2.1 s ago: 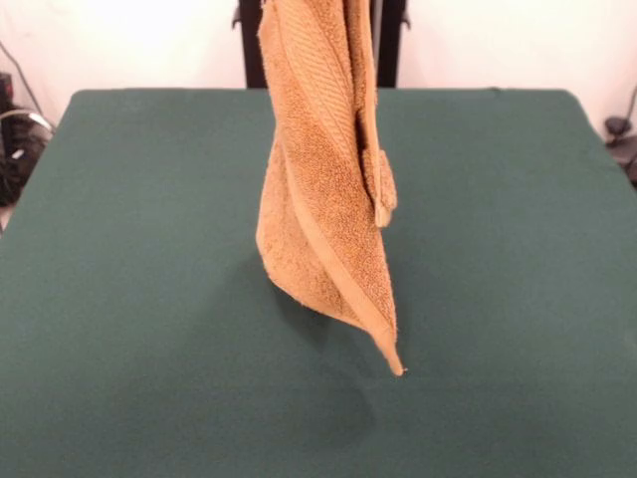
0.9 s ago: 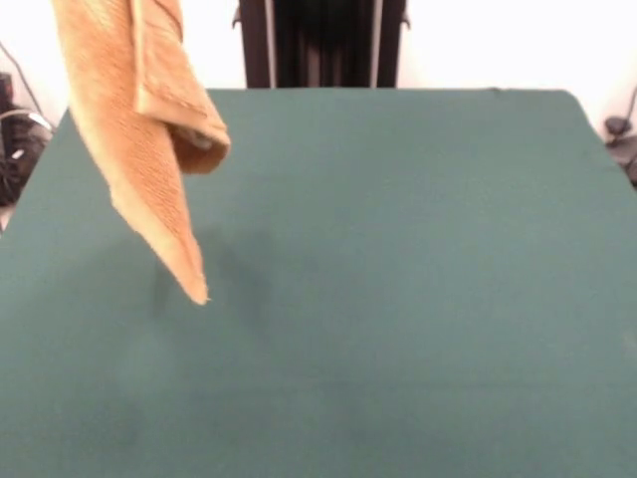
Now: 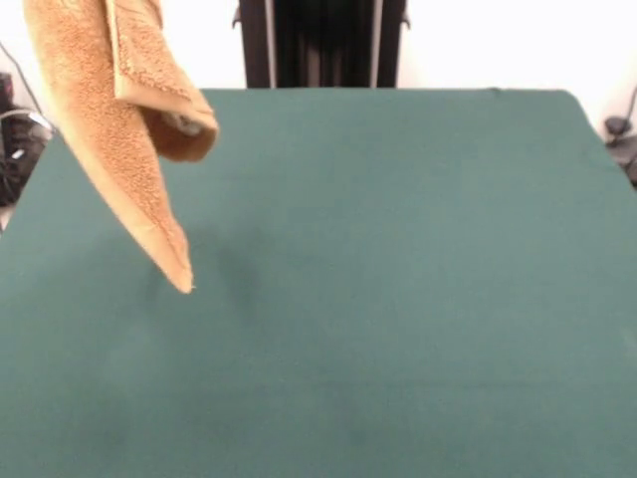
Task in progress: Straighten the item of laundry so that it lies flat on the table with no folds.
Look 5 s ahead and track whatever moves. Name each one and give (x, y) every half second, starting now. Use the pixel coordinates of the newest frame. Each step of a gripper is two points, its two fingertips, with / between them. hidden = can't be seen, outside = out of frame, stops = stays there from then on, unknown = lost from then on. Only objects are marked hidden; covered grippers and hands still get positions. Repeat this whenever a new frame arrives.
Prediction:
orange towel: (117, 92) (90, 90) (53, 86) (65, 87) (115, 92) (126, 82) (93, 90) (102, 90) (114, 82) (133, 56) (147, 34)

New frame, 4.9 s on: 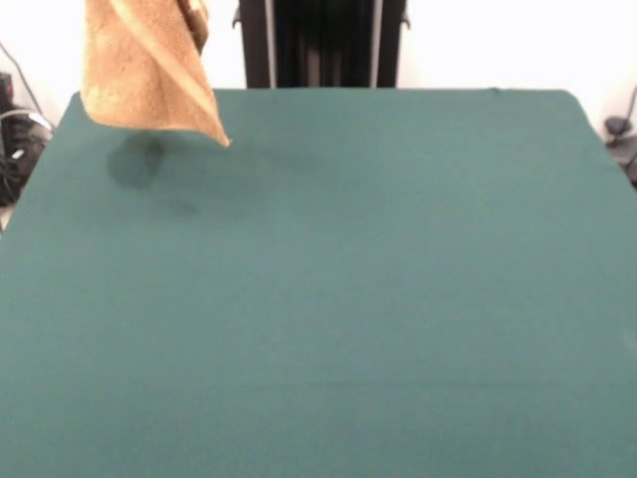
orange towel: (145, 34) (153, 35) (147, 39) (146, 45) (141, 61) (146, 85) (179, 104) (189, 114) (198, 116) (203, 128) (196, 144)
gripper: outside outside outside outside outside outside outside (217, 11)/(217, 11) (241, 15)/(241, 15) (276, 43)/(276, 43) (274, 84)/(274, 84)

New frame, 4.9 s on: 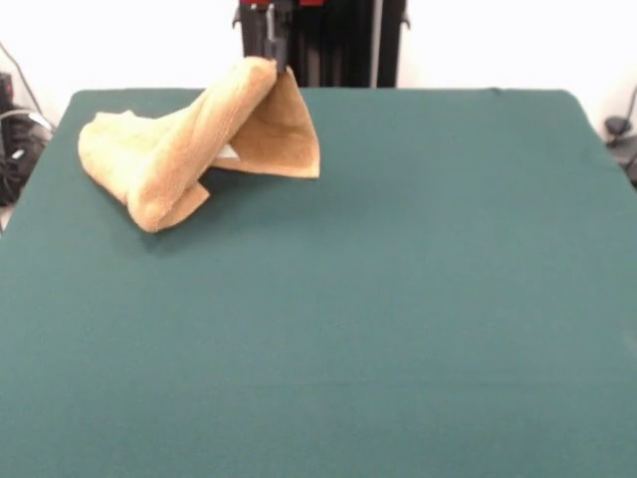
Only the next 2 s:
orange towel: (199, 140) (185, 157) (194, 169) (206, 177) (204, 179)
gripper: (278, 75)/(278, 75) (269, 114)/(269, 114) (282, 146)/(282, 146) (287, 174)/(287, 174) (280, 182)/(280, 182)

